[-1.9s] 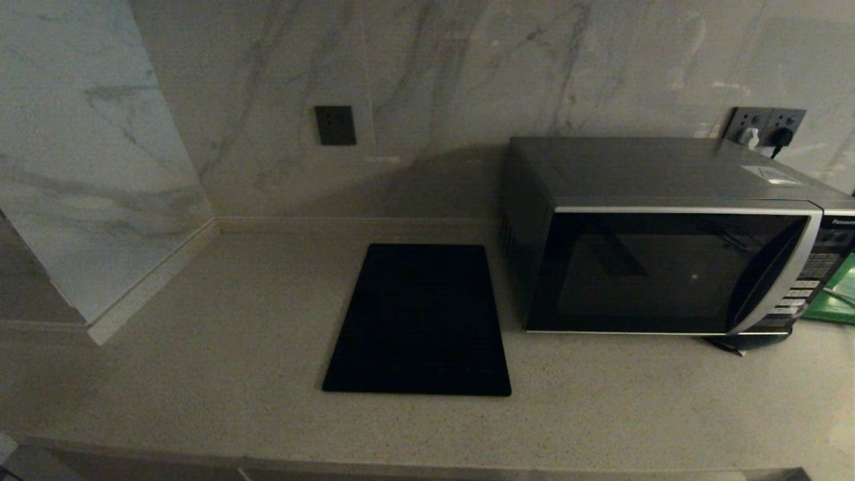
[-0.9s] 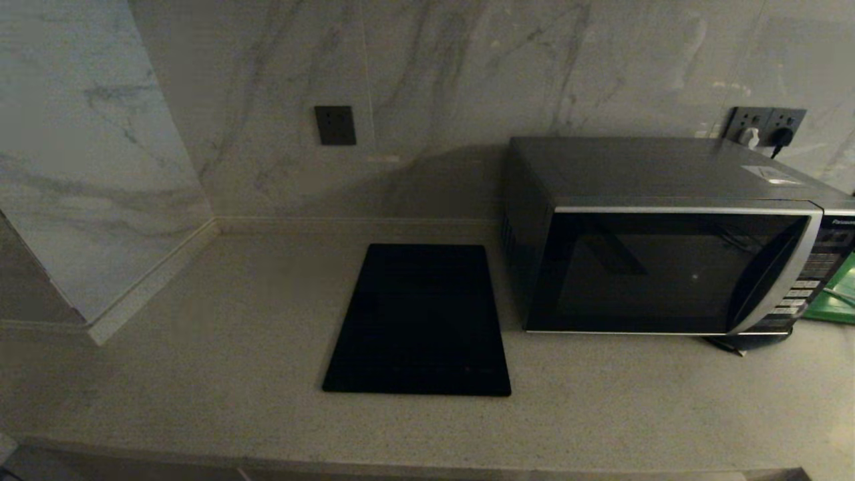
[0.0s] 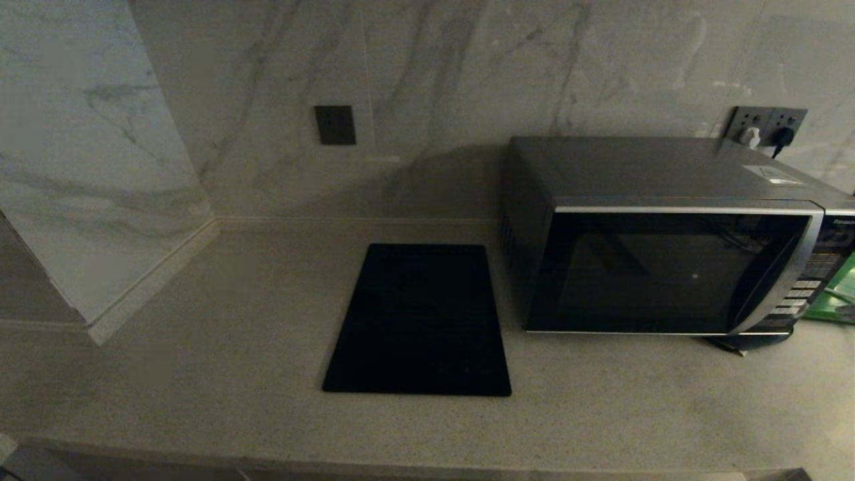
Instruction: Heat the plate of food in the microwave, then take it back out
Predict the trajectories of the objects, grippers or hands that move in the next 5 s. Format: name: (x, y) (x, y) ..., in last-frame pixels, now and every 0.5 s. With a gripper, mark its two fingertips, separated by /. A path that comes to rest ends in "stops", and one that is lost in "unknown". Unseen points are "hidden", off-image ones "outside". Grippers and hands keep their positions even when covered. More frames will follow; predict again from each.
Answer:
robot's right gripper: (817, 317)/(817, 318) (798, 324)/(798, 326) (790, 342)/(790, 344) (780, 342)/(780, 343) (770, 337)/(770, 338) (756, 334)/(756, 336) (751, 329)/(751, 330) (752, 323)/(752, 324) (745, 320)/(745, 322) (741, 314)/(741, 316) (766, 312)/(766, 314)

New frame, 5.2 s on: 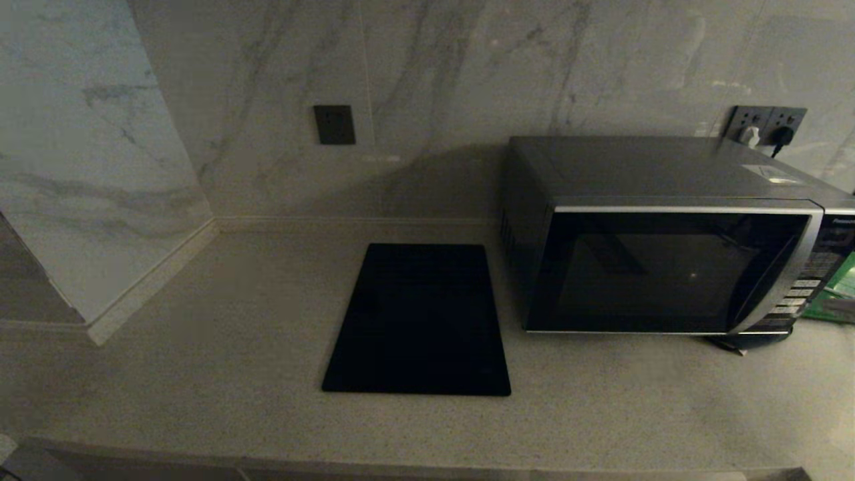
robot's right gripper: (795, 306)/(795, 307) outside outside outside outside outside outside outside outside stops

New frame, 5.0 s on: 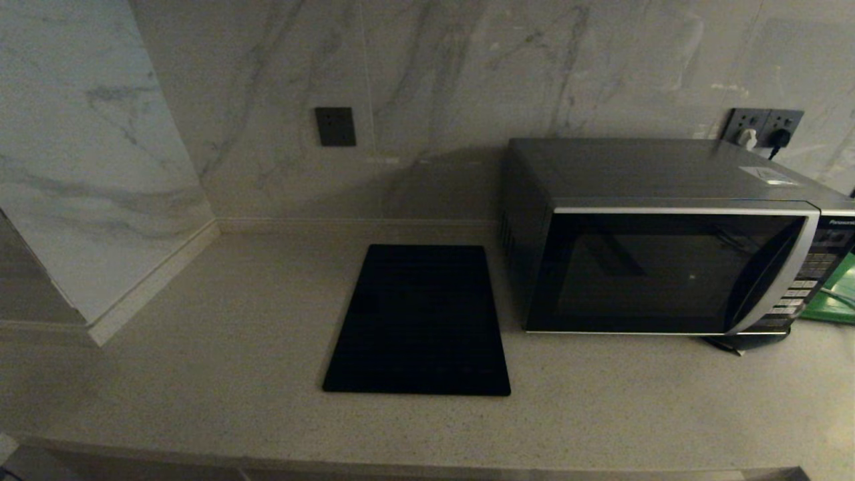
robot's right gripper: outside outside outside outside outside outside outside outside outside (834, 250)/outside outside

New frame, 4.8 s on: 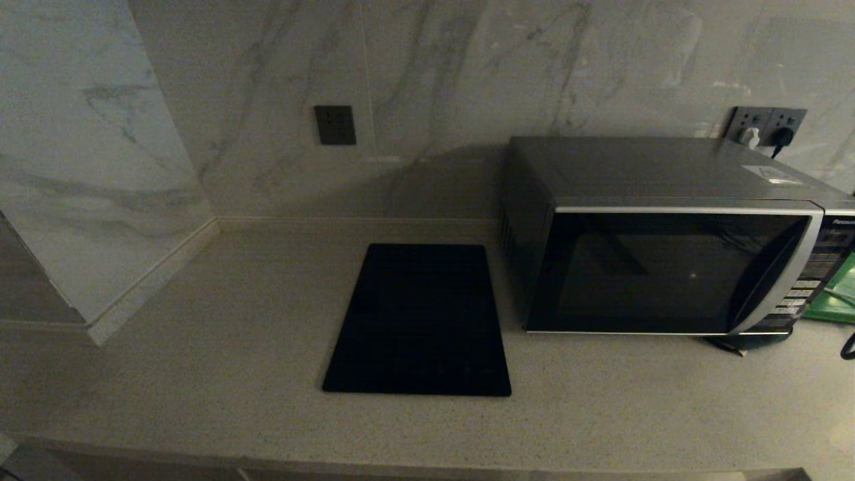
robot's right gripper: outside outside (809, 309)/outside (775, 305)/outside (750, 292)/(840, 321) (735, 284)/(818, 310) (723, 279)/(800, 303) (723, 281)/(798, 305) (739, 286)/(815, 311) (744, 287)/(822, 313) (746, 287)/(818, 310)

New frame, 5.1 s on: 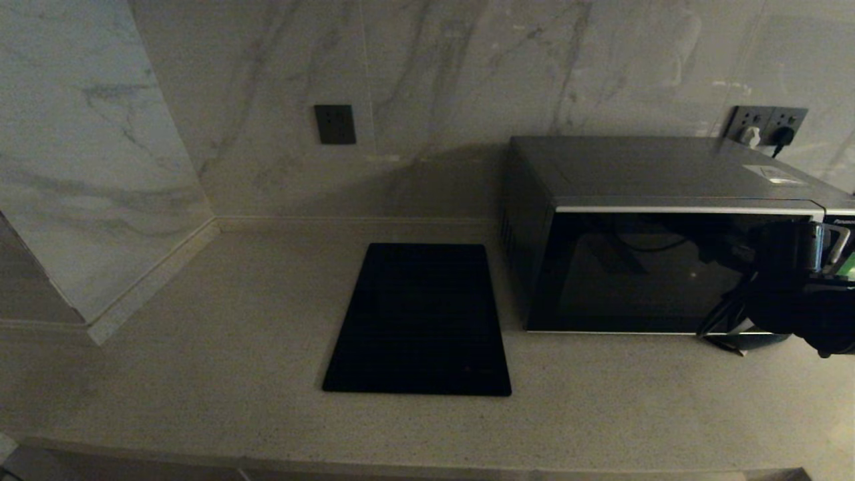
robot's right gripper: (748, 288)/(813, 309) (767, 295)/(777, 298) (770, 297)/(781, 300) (781, 300)/(792, 303) (761, 305)/(773, 309) (750, 305)/(761, 309) (733, 302)/(777, 317) (727, 295)/(796, 317) (759, 276)/outside (795, 245)/outside (848, 201)/outside

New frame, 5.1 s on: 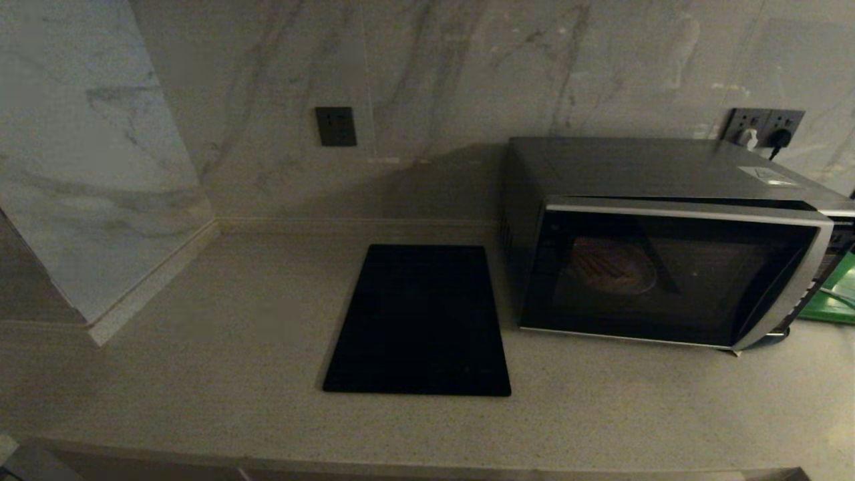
microwave door with silver handle: (667, 275) (667, 275) (667, 275) (667, 275) (667, 275) (667, 275) (668, 276) (669, 278) (671, 279) (682, 291) (688, 303)
robot's right gripper: outside outside outside outside (810, 203)/(813, 204) (779, 196)/(781, 196) (774, 202)/(776, 203) (765, 211)/(767, 211) (772, 215)/(774, 216) (790, 235)/(792, 235) (810, 267)/(812, 267)

